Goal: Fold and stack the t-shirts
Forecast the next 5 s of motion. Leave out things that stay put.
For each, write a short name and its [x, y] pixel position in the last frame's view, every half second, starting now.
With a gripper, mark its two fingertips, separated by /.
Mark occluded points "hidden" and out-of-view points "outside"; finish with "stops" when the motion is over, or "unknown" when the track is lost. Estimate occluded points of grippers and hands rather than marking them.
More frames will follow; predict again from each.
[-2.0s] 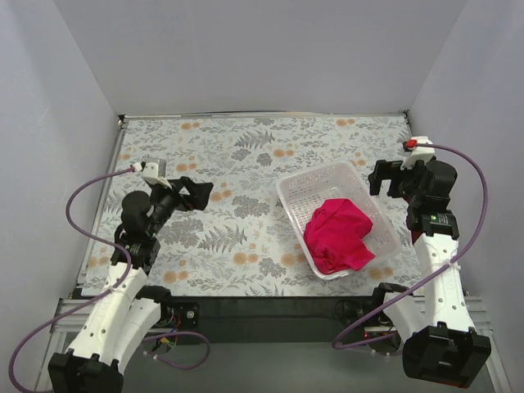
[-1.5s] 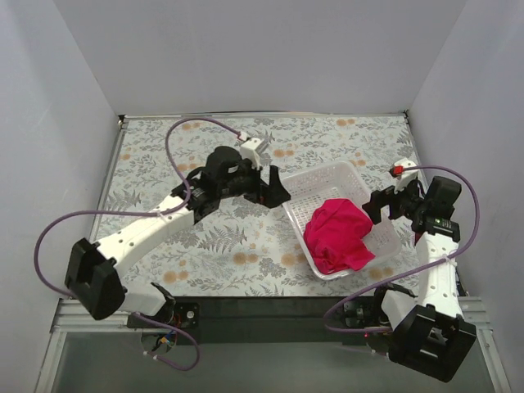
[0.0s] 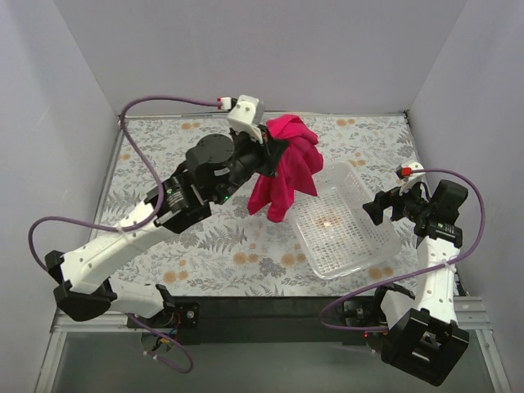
red t-shirt: [287, 167] [260, 179] [256, 204] [254, 214] stops
white plastic basket: [338, 219] [338, 219] [338, 219] [338, 219] [349, 201] [367, 169] [383, 146] [391, 144] stops
robot's left gripper: [287, 141]/[290, 142] [262, 128]/[266, 130] [233, 172]/[259, 179] [213, 192]/[244, 199] [205, 197]/[237, 204] [204, 196]/[236, 203] [206, 199]/[237, 207] [207, 200]/[238, 208] [208, 201]/[240, 210] [218, 221]/[246, 218] [223, 228]/[244, 228]
robot's right gripper: [364, 204]/[390, 191] [364, 204]/[389, 191] [363, 206]/[388, 192] [364, 206]/[388, 192] [363, 201]/[368, 199] [387, 163]/[391, 161] [407, 138]/[412, 137] [411, 131]/[427, 127] [384, 142]/[403, 132] [307, 231]/[307, 207] [311, 240]/[312, 215]

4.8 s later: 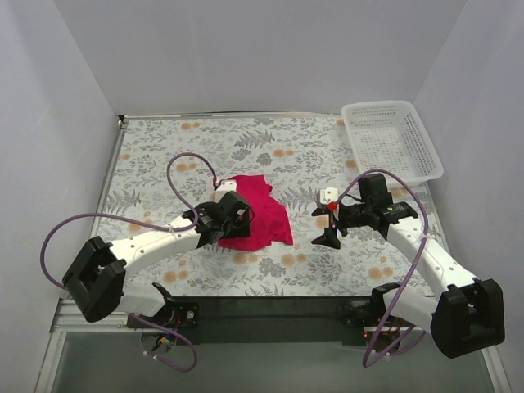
red t-shirt: [254, 214] [251, 210] [249, 205] [246, 201] [248, 195] [266, 176] [296, 165] [343, 144] [299, 213] [278, 234] [273, 236]
robot's left gripper: [222, 229]/[245, 228] [236, 225]/[239, 225] [237, 178]/[239, 179] [239, 159]/[242, 159] [246, 144]/[249, 144] [245, 146]/[248, 146] [254, 130]/[257, 131] [313, 114]/[316, 115] [277, 148]/[279, 149] [226, 240]/[228, 239] [186, 245]/[197, 231]
robot's right gripper: [311, 241]/[311, 216] [315, 235]/[318, 211] [314, 233]/[317, 209] [286, 217]/[287, 196] [260, 195]/[264, 175] [282, 137]/[283, 135] [317, 102]/[319, 99] [370, 68]/[373, 65] [334, 97]/[336, 94] [251, 209]/[251, 207] [197, 195]/[202, 174]

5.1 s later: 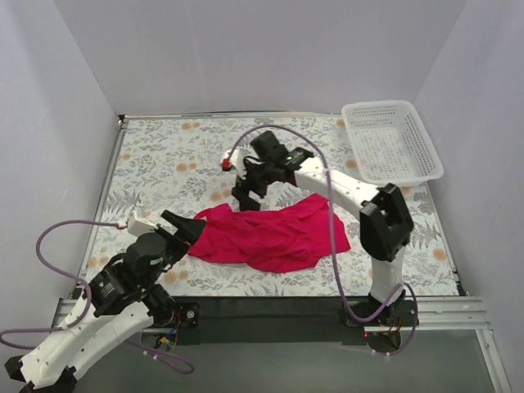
robot's left gripper: [189, 237]/[204, 220] [233, 210]/[257, 214] [238, 215]/[257, 223] [244, 225]/[253, 226] [250, 242]/[262, 238] [253, 249]/[260, 247] [258, 243]/[272, 248] [267, 241]/[277, 252] [260, 226]/[262, 228] [250, 234]/[252, 236] [245, 222]/[248, 223]
robot's right gripper: [239, 208]/[243, 187] [309, 226]/[313, 203] [317, 228]/[322, 206] [318, 228]/[324, 206] [319, 227]/[324, 206] [322, 229]/[329, 208] [329, 237]/[334, 215] [332, 250]/[335, 227] [334, 249]/[338, 228] [329, 248]/[333, 229] [309, 260]/[308, 243]

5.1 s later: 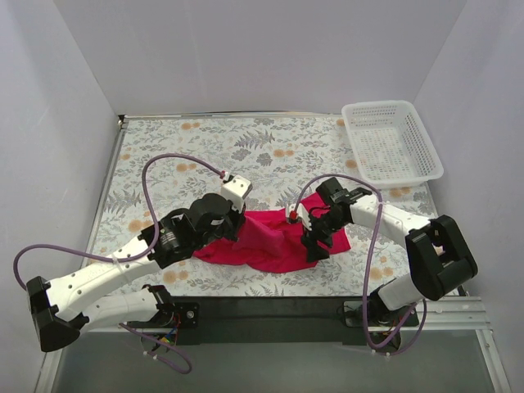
red t-shirt: [273, 235] [267, 226] [262, 218] [258, 199] [255, 136] [253, 154] [257, 163] [261, 142] [267, 142] [281, 200] [279, 217]
robot's left gripper: [244, 217]/[247, 219] [241, 206]/[243, 208] [226, 193]/[229, 194] [196, 163]/[200, 164] [165, 99]/[170, 99] [159, 104]/[164, 105] [158, 98]/[162, 98] [165, 54]/[168, 54] [151, 83]/[154, 83] [213, 213]/[214, 212] [210, 246]/[216, 241]
robot's right gripper: [307, 261]/[305, 246] [304, 263]/[304, 251] [305, 240]/[305, 238] [317, 176]/[317, 173] [333, 74]/[335, 71] [336, 94]/[337, 91] [337, 89]/[339, 86] [306, 63]/[308, 61] [344, 82]/[346, 79] [323, 241]/[323, 239] [318, 269]/[312, 250]

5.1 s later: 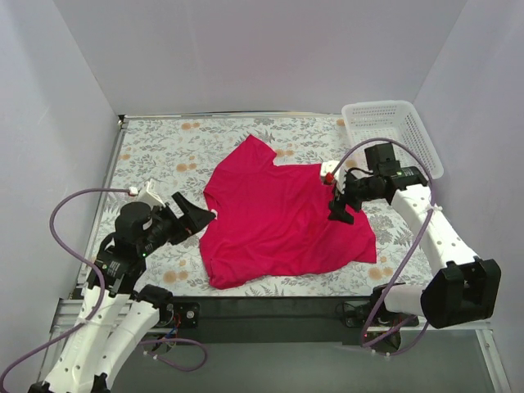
red t-shirt: [278, 218] [278, 218] [278, 218] [271, 216] [259, 213] stops
robot's left gripper: [198, 224]/[215, 213] [206, 180]/[222, 171] [213, 173]/[225, 168] [195, 177]/[197, 176] [175, 178]/[176, 177] stops
robot's right gripper: [327, 218]/[330, 195] [321, 203]/[331, 189] [323, 197]/[334, 184] [321, 194]/[332, 182] [311, 171]/[323, 162] [319, 171]/[331, 163] [320, 168]/[321, 166] [297, 177]/[303, 168] [317, 154]/[326, 146] [315, 164]/[324, 156] [318, 165]/[319, 164]

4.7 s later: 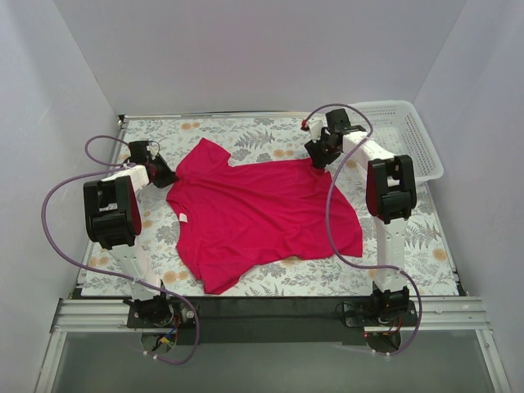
red t-shirt: [257, 213] [258, 212] [258, 211] [258, 211] [258, 211] [258, 211] [258, 211] [258, 211] [255, 197] [246, 160] [238, 124]
robot's left gripper: [177, 180]/[179, 178] [177, 180]/[179, 178] [177, 180]/[179, 178] [177, 179]/[179, 178] [172, 151]/[185, 142] [196, 144]/[209, 139] [194, 138]/[205, 136] [200, 138]/[208, 138] [206, 139]/[209, 139] [196, 128]/[198, 128] [146, 57]/[149, 57]
robot's right gripper: [315, 168]/[323, 161] [322, 155]/[324, 154] [326, 141]/[327, 140] [321, 146]/[322, 145] [317, 150]/[318, 149] [314, 155]/[315, 154] [312, 156]/[314, 155] [313, 157]/[314, 156] [315, 156]/[316, 155] [316, 142]/[317, 141] [334, 81]/[336, 79]

